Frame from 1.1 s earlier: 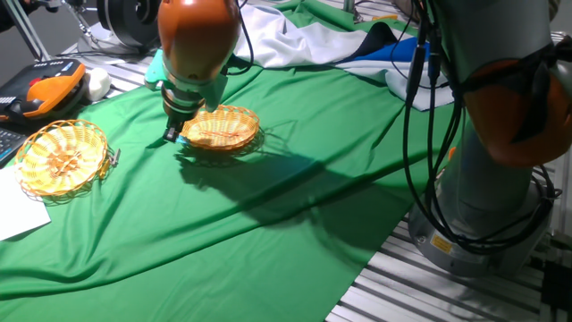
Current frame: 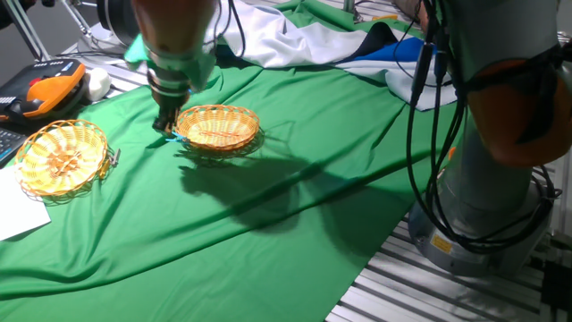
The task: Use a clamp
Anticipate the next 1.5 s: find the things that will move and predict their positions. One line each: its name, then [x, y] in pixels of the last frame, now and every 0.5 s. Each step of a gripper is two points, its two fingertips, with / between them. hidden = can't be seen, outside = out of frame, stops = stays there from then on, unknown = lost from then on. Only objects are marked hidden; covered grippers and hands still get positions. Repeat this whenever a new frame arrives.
gripper: [167, 134]/[172, 124] [165, 134]/[166, 134] [164, 142]/[164, 142] [163, 149]/[163, 149]

